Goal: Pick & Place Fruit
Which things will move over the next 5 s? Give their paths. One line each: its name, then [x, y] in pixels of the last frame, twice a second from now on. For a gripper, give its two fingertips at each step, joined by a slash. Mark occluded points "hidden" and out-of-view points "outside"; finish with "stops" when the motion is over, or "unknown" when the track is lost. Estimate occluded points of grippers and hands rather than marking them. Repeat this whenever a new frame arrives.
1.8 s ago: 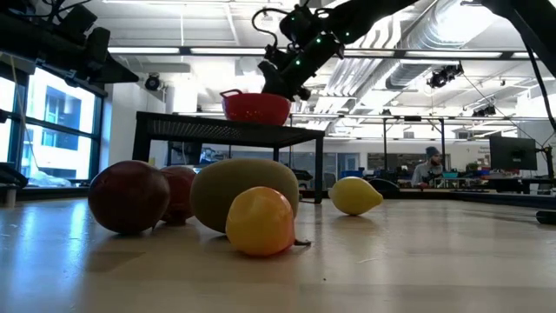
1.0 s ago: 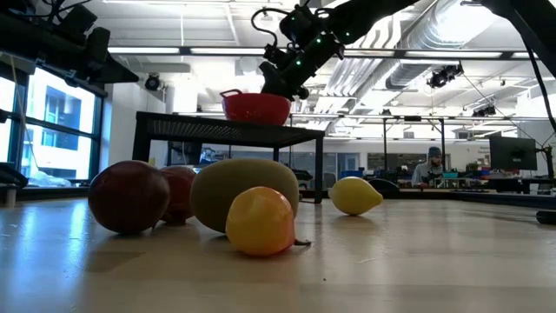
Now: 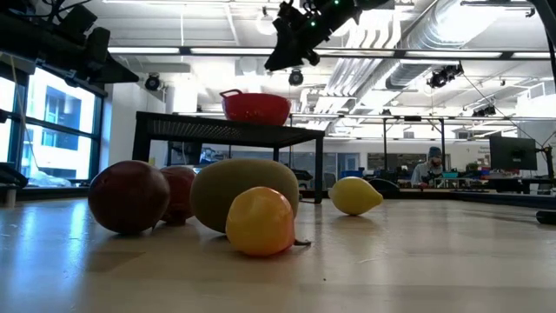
robot's right gripper: [265, 67]/[269, 69] [256, 59]/[256, 59] [236, 54]/[236, 54] [226, 51]/[226, 51] [223, 48]/[223, 48] [226, 58]/[226, 58] [269, 29]/[269, 29] [305, 36]/[305, 36] [316, 47]/[316, 47] [328, 62]/[328, 62] [334, 68]/[334, 68]

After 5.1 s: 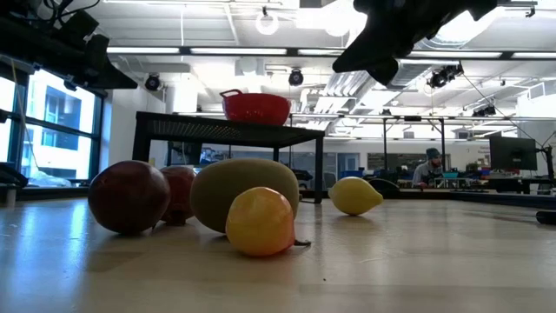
robot's right gripper: [334, 68]/[334, 68] [329, 62]/[329, 62] [325, 71]/[325, 71] [342, 106]/[341, 108] [351, 124]/[350, 136] [356, 171]/[357, 180] [354, 201]/[356, 207] [346, 202]/[348, 208] stops

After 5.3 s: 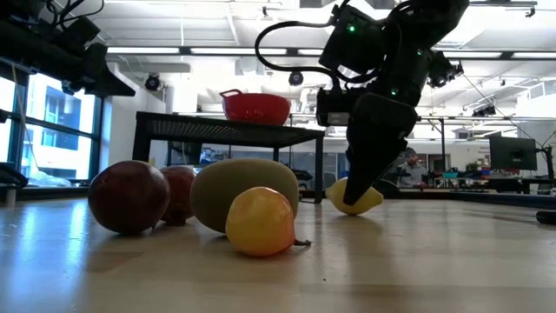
yellow lemon: [354, 196] [354, 196] [353, 195] [353, 195] [352, 195] [353, 195] [354, 195] [330, 157] [296, 105] [280, 78] [271, 52]
robot's right gripper: [348, 203]/[348, 207] [349, 202]/[347, 207] [345, 203]/[345, 206] [344, 203]/[344, 205] [343, 204]/[344, 204] [343, 204]/[344, 204] [343, 204]/[344, 204] [323, 172]/[324, 175] [279, 105]/[284, 109] [267, 71]/[271, 79] [258, 35]/[262, 41]

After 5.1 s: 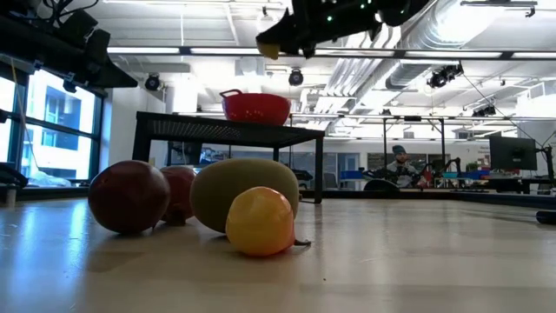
yellow lemon: [269, 47] [249, 74] hidden hidden hidden hidden hidden hidden hidden hidden hidden
robot's left gripper: [137, 83]/[137, 83] [137, 83]/[137, 83] [137, 83]/[137, 83] [137, 83]/[137, 83] [137, 83]/[137, 83] [137, 83]/[137, 83] [137, 83]/[137, 83] [137, 83]/[137, 83] [137, 82]/[137, 82] [138, 81]/[138, 81] [150, 71]/[150, 71]
robot's right gripper: [256, 37]/[261, 44] [235, 64]/[241, 68] [238, 88]/[244, 91] [242, 94]/[247, 97] [244, 78]/[247, 80] [277, 81]/[278, 83] [294, 86]/[294, 86] [299, 108]/[299, 108] [333, 82]/[333, 82] [353, 72]/[353, 72] [372, 76]/[372, 76]

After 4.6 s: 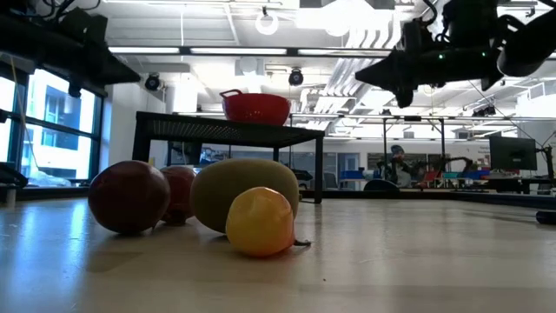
robot's left gripper: [142, 74]/[142, 74] [156, 72]/[156, 72] [194, 78]/[194, 78] [218, 44]/[218, 44] [234, 49]/[234, 49] [211, 68]/[211, 68] [193, 93]/[193, 93] [199, 93]/[199, 93] [182, 114]/[207, 99] [179, 136]/[210, 121] [180, 139]/[211, 124]
robot's right gripper: [354, 76]/[354, 76] [378, 76]/[378, 76] [400, 74]/[400, 74] [399, 76]/[399, 76] [395, 87]/[395, 87] [392, 98]/[392, 98] stops

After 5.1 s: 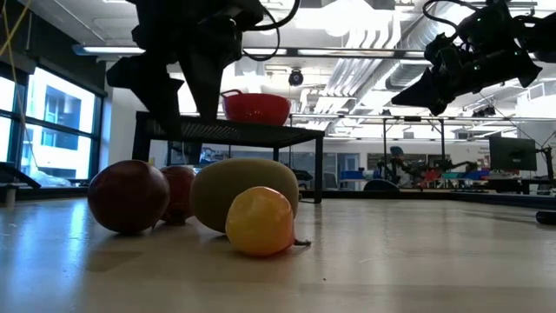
brown kiwi: [244, 197] [243, 197] [298, 197] [296, 200] [264, 200] [250, 200] [255, 200] [249, 201] stops
yellow-orange fruit with stem: [260, 222] [260, 222] [278, 241] [276, 241] [271, 242] [267, 243] [268, 243] stops
robot's left gripper: [179, 139]/[211, 124] [173, 170]/[207, 157] [163, 194]/[195, 188] [195, 184]/[213, 181] [225, 129]/[229, 127] [190, 99]/[190, 98] [134, 63]/[135, 62] [98, 60]/[98, 60] [46, 74]/[46, 74] outside outside
robot's right gripper: [391, 101]/[391, 101] [391, 101]/[391, 101] [390, 104]/[390, 104] [389, 106]/[389, 106] [389, 106]/[389, 106] [390, 105]/[390, 105] [389, 105]/[389, 105] [388, 102]/[388, 102] [388, 103]/[388, 103] [386, 114]/[386, 114] [384, 128]/[384, 128]

